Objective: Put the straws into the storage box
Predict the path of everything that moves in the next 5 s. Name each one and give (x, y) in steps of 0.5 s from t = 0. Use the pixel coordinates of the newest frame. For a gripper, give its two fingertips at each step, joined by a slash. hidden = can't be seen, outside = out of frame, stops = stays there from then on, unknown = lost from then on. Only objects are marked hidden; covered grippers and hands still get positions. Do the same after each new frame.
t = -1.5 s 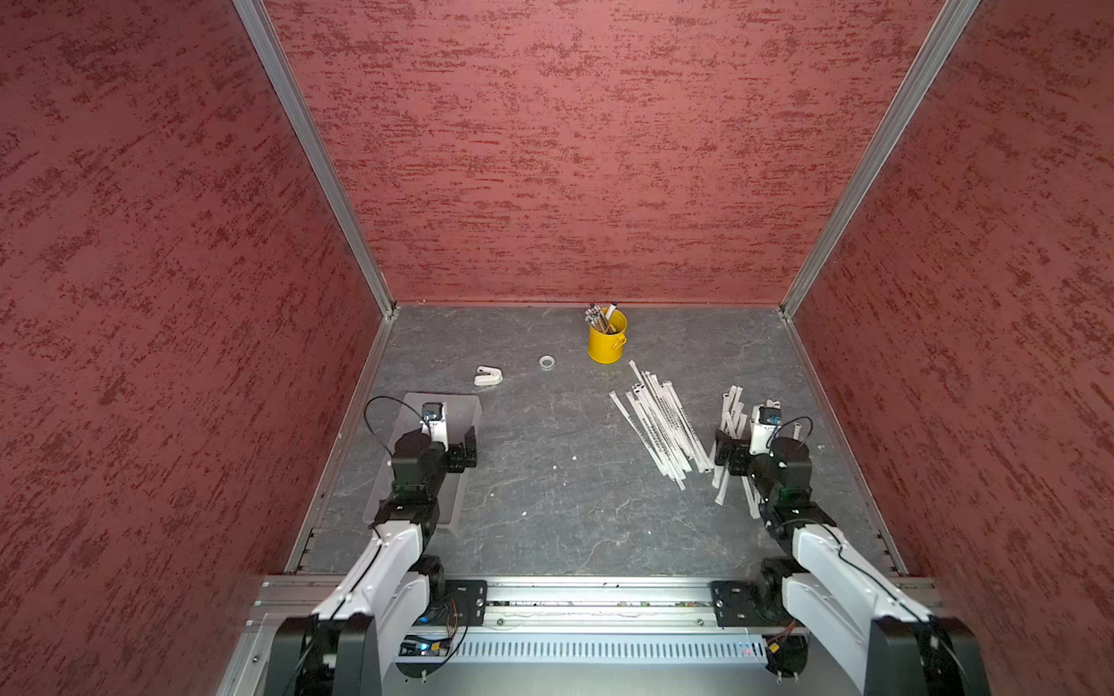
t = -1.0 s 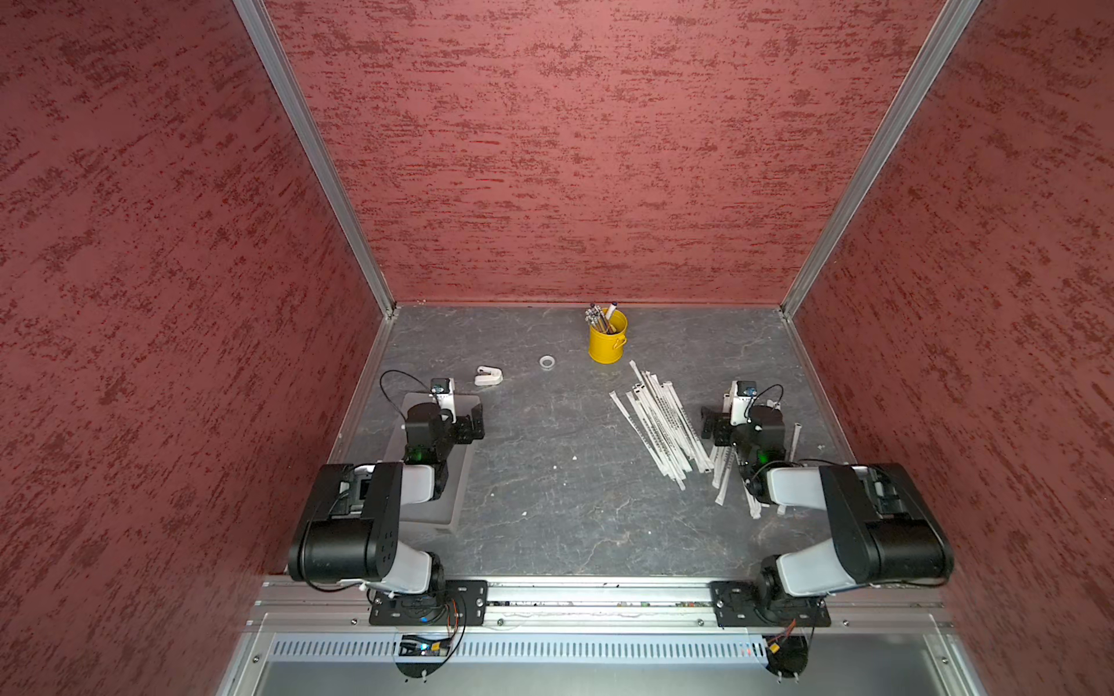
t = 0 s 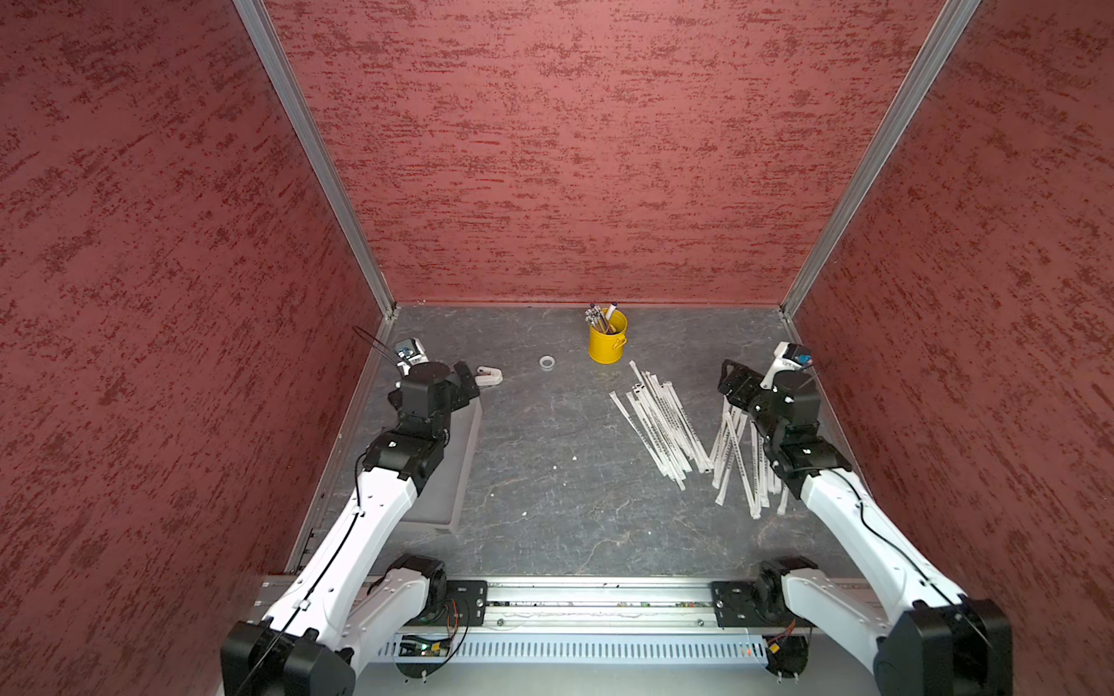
translucent storage box: (428, 458) (433, 459) (437, 461) (479, 459) (538, 458) (548, 458) stops
robot's left gripper: (416, 383)/(461, 365) (447, 443)/(478, 434) (464, 453)/(478, 449) (516, 438)/(518, 438) (574, 438)/(576, 437) (579, 443)/(596, 438) (484, 419)/(524, 406) (480, 441)/(514, 425) stops
robot's right gripper: (724, 363)/(755, 378) (686, 398)/(713, 409) (674, 408)/(694, 416) (677, 409)/(689, 413) (676, 411)/(687, 415) (658, 418)/(670, 421) (633, 416)/(645, 415) (632, 421)/(639, 419) (633, 423)/(635, 422) (622, 417)/(623, 417) (629, 435)/(644, 433)

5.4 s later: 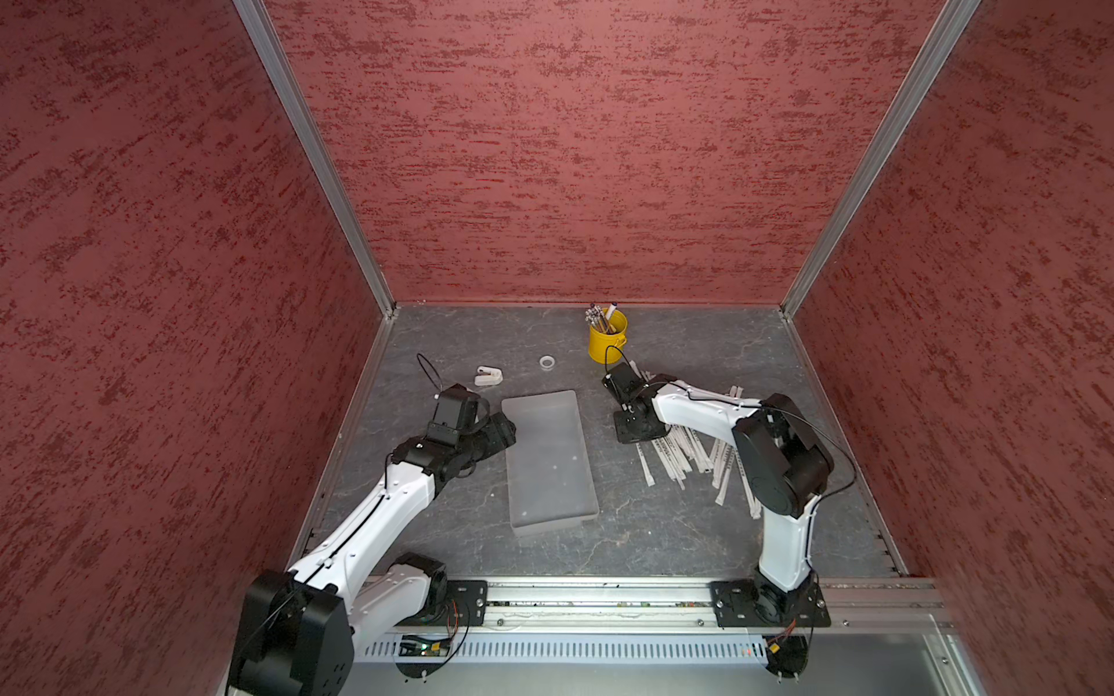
white wrapped straw: (635, 438) (634, 437) (543, 459) (526, 469) (518, 472) stops
white wrapped straw: (651, 435) (651, 435) (651, 435) (651, 435) (651, 435) (651, 435) (651, 435) (641, 439) (633, 442) (630, 442) (608, 444)
robot's left gripper: (484, 443)/(514, 428) (473, 441)/(502, 425) (469, 445)/(497, 428) (475, 447)/(502, 430) (477, 447)/(503, 430) (500, 424)/(536, 416) (553, 437)/(591, 435) (539, 438)/(576, 433) (503, 433)/(538, 422) (498, 442)/(533, 430) (483, 441)/(517, 426)
robot's right gripper: (633, 434)/(639, 433) (631, 433)/(632, 433) (543, 445)/(543, 445) (523, 460)/(523, 460) (514, 467)/(519, 467) (597, 425)/(606, 426) (646, 435)/(655, 433) (645, 437)/(651, 436) (627, 434)/(638, 433) (628, 440)/(633, 440) (620, 440)/(620, 440)

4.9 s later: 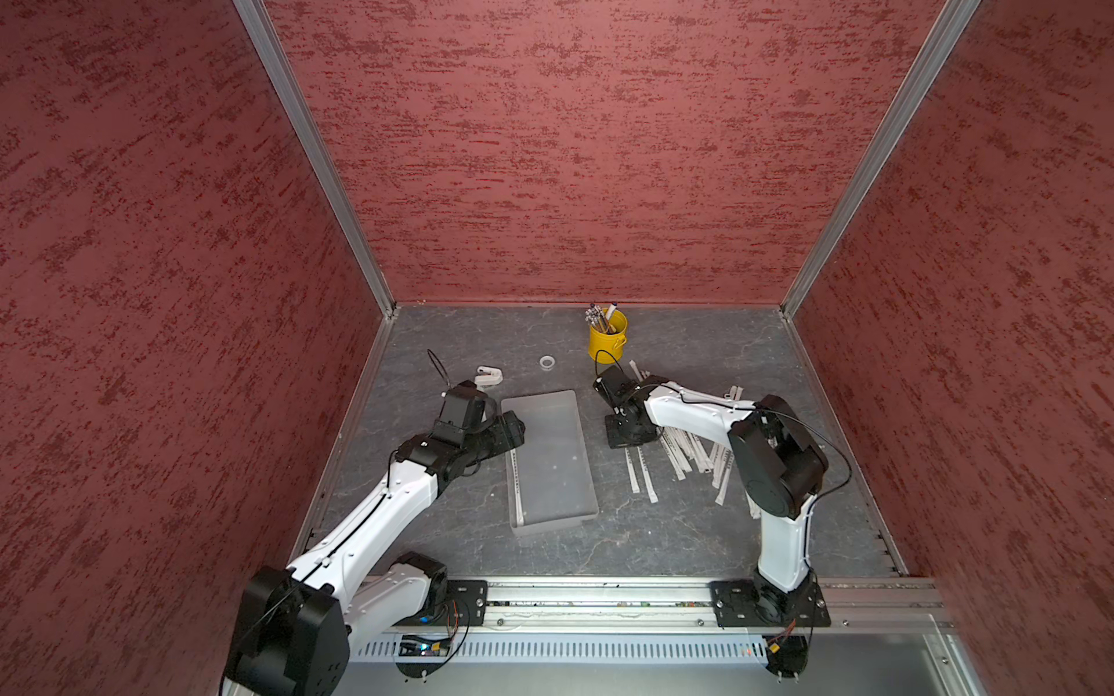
white wrapped straw: (625, 444) (543, 445) (529, 470) stops
white wrapped straw: (641, 454) (641, 454) (641, 454) (641, 454) (641, 454) (641, 454) (641, 454) (613, 458) (567, 465) (531, 470) (529, 472)
robot's left gripper: (489, 441)/(523, 427) (469, 447)/(502, 429) (470, 450)/(502, 432) (473, 449)/(504, 432) (475, 441)/(508, 426) (553, 450)/(591, 451) (561, 452)/(598, 454) (495, 427)/(531, 416) (480, 458)/(511, 440) (486, 455)/(516, 438) (493, 438)/(527, 426)
robot's right gripper: (624, 441)/(625, 441) (544, 433)/(545, 433) (529, 463)/(529, 462) (523, 467)/(526, 467) (542, 456)/(553, 456) (632, 439)/(648, 439) (637, 441)/(643, 441) (611, 425)/(613, 425) (540, 454)/(541, 454) (530, 459)/(530, 459) (548, 445)/(558, 446)

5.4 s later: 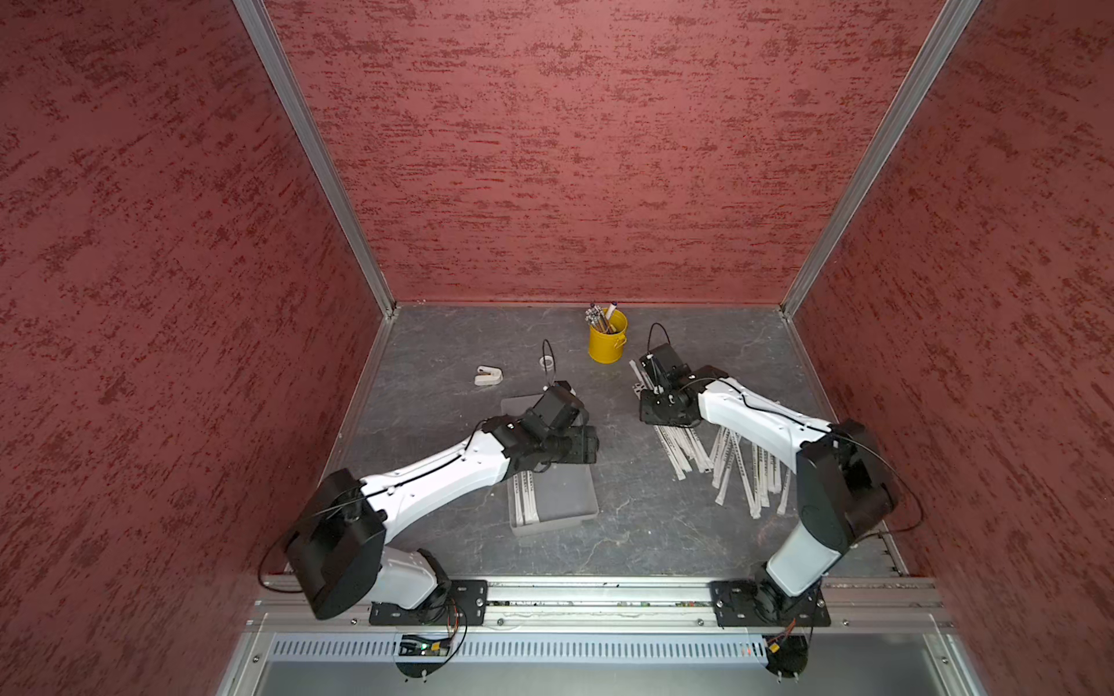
white wrapped straw: (660, 435) (657, 435) (638, 442) (628, 447) (586, 444) (545, 463) (537, 470) stops
robot's left gripper: (560, 444)/(597, 444) (572, 450)/(608, 451) (549, 441)/(585, 438) (524, 440)/(559, 433) (490, 442)/(524, 429) (486, 456)/(518, 441) (490, 453)/(521, 438) (491, 452)/(522, 437) (548, 435)/(584, 434) (579, 447)/(616, 451) (566, 444)/(603, 445)
robot's right gripper: (647, 415)/(657, 416) (652, 427)/(660, 426) (626, 446)/(636, 446) (624, 434)/(632, 434) (595, 423)/(597, 423) (539, 456)/(540, 456) (535, 462)/(537, 462) (532, 460)/(541, 461) (611, 411)/(621, 412) (654, 428)/(665, 427) (638, 440)/(646, 439)

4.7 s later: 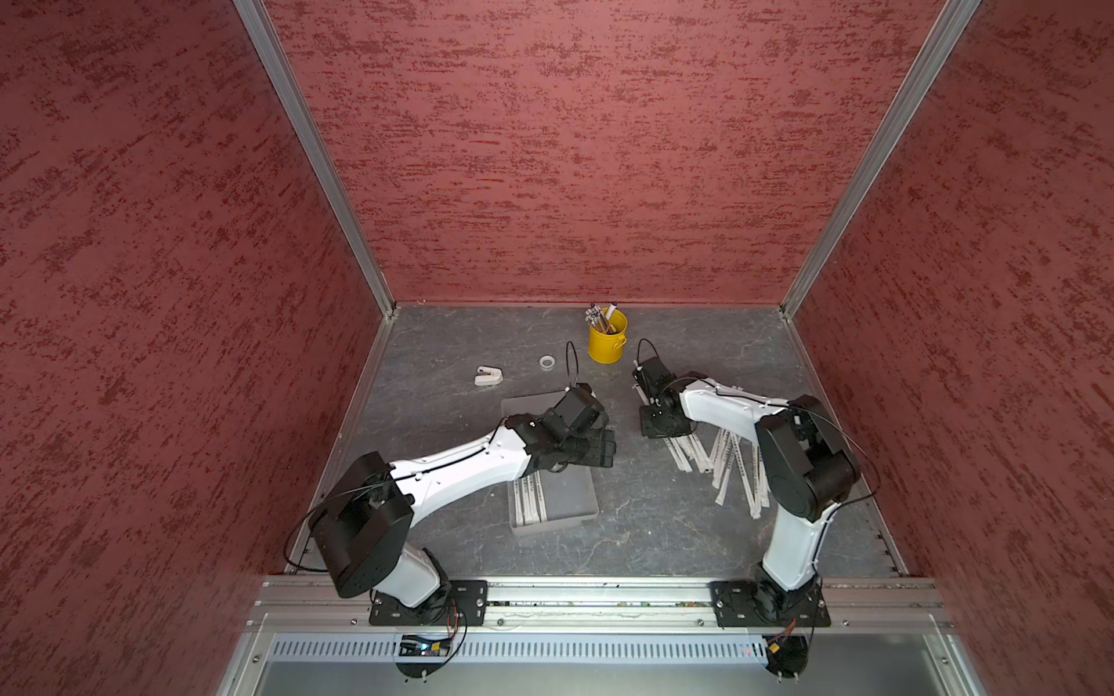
white wrapped straw: (653, 404) (644, 416) (635, 429) (612, 441) (586, 452) (559, 464) (547, 469) stops
white wrapped straw: (665, 428) (665, 428) (665, 428) (665, 428) (665, 428) (665, 428) (665, 428) (665, 428) (665, 428) (665, 428) (639, 441)
robot's left gripper: (577, 445)/(614, 449) (550, 440)/(587, 439) (519, 441)/(555, 435) (506, 442)/(542, 434) (491, 443)/(527, 432) (489, 454)/(523, 442) (490, 453)/(524, 441) (491, 453)/(524, 441) (536, 435)/(573, 432) (575, 442)/(612, 444) (563, 442)/(599, 443)
robot's right gripper: (654, 431)/(664, 430) (627, 447)/(636, 446) (624, 425)/(637, 425) (633, 418)/(639, 419) (620, 423)/(621, 423) (551, 439)/(552, 439) (544, 456)/(545, 456) (538, 456)/(544, 456) (614, 410)/(625, 411) (652, 421)/(668, 420) (631, 439)/(643, 439)

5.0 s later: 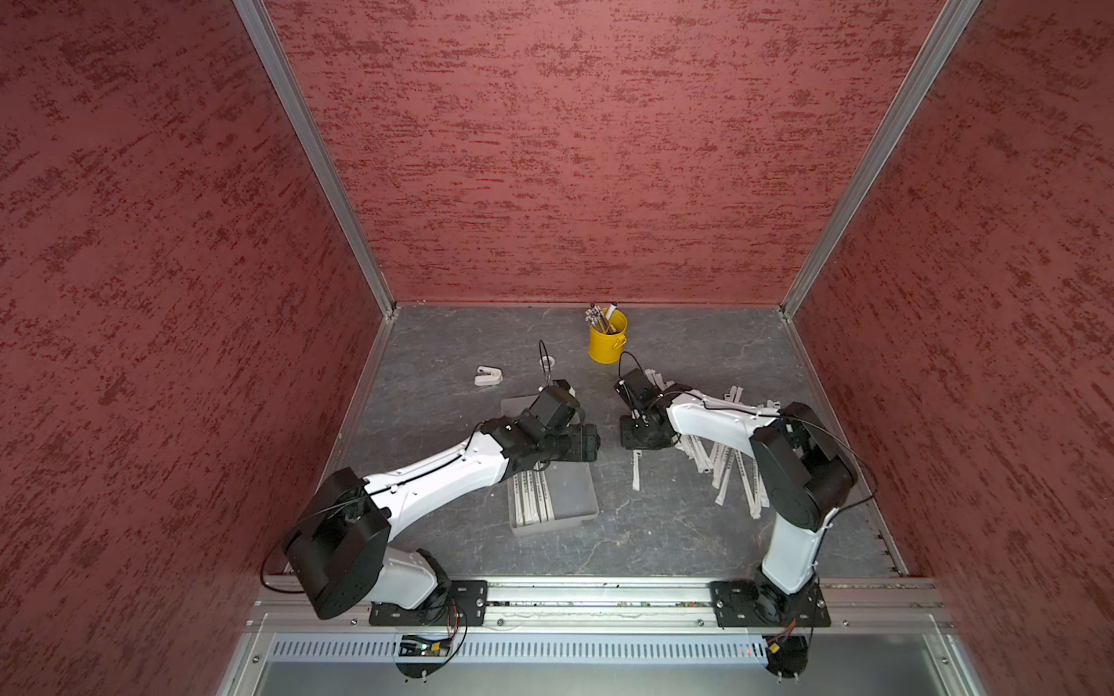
white wrapped straw: (637, 442) (634, 442) (634, 442) (631, 449) (587, 460) (556, 467) stops
robot's left gripper: (562, 441)/(598, 442) (539, 438)/(575, 435) (531, 441)/(567, 436) (517, 439)/(552, 432) (490, 444)/(526, 434) (484, 454)/(520, 442) (486, 454)/(521, 442) (486, 453)/(521, 441) (522, 438)/(559, 434) (554, 445)/(591, 445) (537, 441)/(573, 438)
robot's right gripper: (629, 441)/(642, 441) (628, 422)/(636, 422) (628, 429)/(634, 429) (629, 432)/(630, 432) (578, 438)/(579, 438) (558, 459)/(558, 459) (549, 459)/(550, 459) (545, 458)/(551, 457) (610, 411)/(624, 412) (632, 397)/(646, 398) (640, 410)/(641, 410)

